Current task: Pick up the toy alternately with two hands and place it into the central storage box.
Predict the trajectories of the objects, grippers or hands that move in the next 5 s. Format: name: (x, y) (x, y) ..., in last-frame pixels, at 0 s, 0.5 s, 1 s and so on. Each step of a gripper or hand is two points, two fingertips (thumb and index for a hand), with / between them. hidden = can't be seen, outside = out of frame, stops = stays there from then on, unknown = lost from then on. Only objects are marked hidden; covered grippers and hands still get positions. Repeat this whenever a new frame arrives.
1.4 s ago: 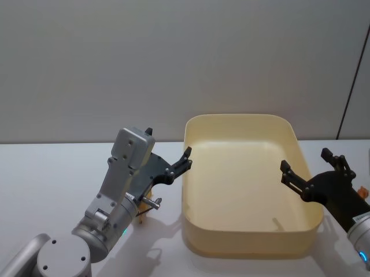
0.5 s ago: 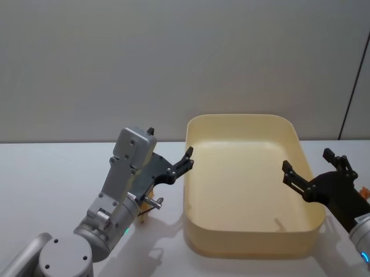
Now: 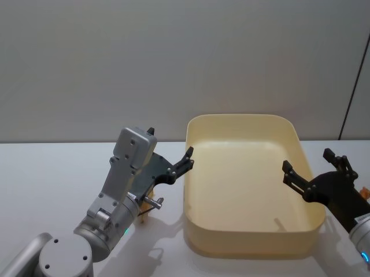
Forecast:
orange striped toy tiger: (357, 212) (357, 212) (357, 212) (357, 212) (357, 212) (357, 212) (357, 212) (357, 212) (358, 211) (361, 210) (356, 183)
right robot hand: (286, 162)/(327, 150) (285, 162)/(326, 150) (284, 162)/(325, 150) (299, 165)/(337, 154) (324, 170)/(358, 161) (340, 178)/(369, 170) (343, 190)/(369, 183) (346, 203)/(369, 197) (350, 210)/(369, 205) (356, 211)/(369, 207) (349, 184)/(365, 181)
robot's right gripper: (283, 163)/(321, 151) (283, 163)/(321, 151) (283, 163)/(321, 151) (289, 164)/(327, 152) (320, 171)/(362, 160) (340, 182)/outside (335, 202)/outside (341, 210)/outside (350, 211)/outside (355, 211)/(368, 209) (352, 184)/(365, 183)

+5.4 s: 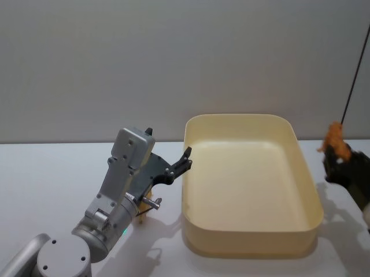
orange striped toy tiger: (337, 147) (289, 152) (258, 192) (252, 201) stops
right robot hand: (330, 147)/(347, 145) (283, 138)/(301, 137) (254, 138)/(285, 135) (276, 129)/(314, 129) (330, 128)/(369, 129) outside outside (369, 184)/(369, 182) (367, 184)/(369, 182) (369, 184)/(369, 182) (355, 160)/(367, 158)
robot's right gripper: (327, 146)/(340, 145) (280, 136)/(292, 135) (249, 139)/(277, 135) (271, 129)/(308, 127) (332, 129)/outside outside outside outside (366, 185)/outside outside (353, 161)/(365, 161)

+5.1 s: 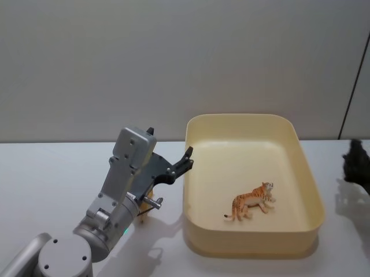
black toy panther: (357, 157) (309, 131) (280, 151) (251, 171) (239, 179) stops
yellow toy kangaroo: (143, 195) (143, 195) (143, 195) (143, 195) (143, 195) (143, 195) (143, 195) (143, 195) (143, 195) (146, 194) (148, 181)
left robot hand: (191, 148)/(151, 129) (189, 148)/(150, 129) (189, 148)/(150, 129) (189, 148)/(150, 129) (189, 149)/(150, 130) (184, 159)/(144, 143) (173, 182)/(134, 169) (166, 197)/(128, 189) (162, 196)/(133, 187) (156, 193)/(139, 188) (157, 180)/(141, 176)
right robot hand: (351, 154)/(366, 152) (304, 127)/(318, 125) (277, 127)/(301, 124) (251, 127)/(283, 123) (268, 119)/(306, 116) (300, 109)/(340, 109) (313, 106)/(354, 107) stops
robot's left gripper: (149, 133)/(186, 151) (149, 133)/(186, 151) (149, 133)/(186, 151) (149, 133)/(186, 151) (149, 133)/(186, 151) (144, 143)/(181, 161) (132, 171)/(168, 185) (127, 190)/(162, 202) (133, 192)/(159, 200) (139, 195)/(151, 198) (139, 184)/(151, 188)
robot's right gripper: (345, 153)/(357, 153) (299, 130)/(310, 129) (243, 131)/(263, 127) (229, 132)/(262, 125) (271, 118)/(306, 115) (301, 109)/(339, 108) (310, 107)/(349, 106) (313, 106)/(352, 106) stops

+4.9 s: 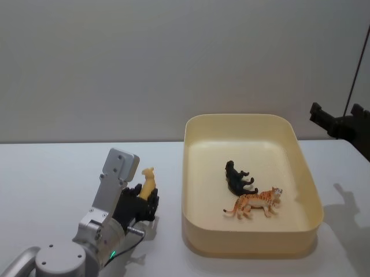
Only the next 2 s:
yellow toy kangaroo: (146, 190) (155, 143) (164, 96) (205, 80) (218, 100)
left robot hand: (156, 190)/(139, 185) (164, 143)/(148, 138) (173, 95)/(156, 91) (214, 80)/(197, 74) (227, 99)/(210, 92)
robot's left gripper: (139, 190)/(152, 193) (136, 151)/(149, 154) (157, 95)/(170, 99) (197, 81)/(209, 85) (209, 98)/(222, 104)

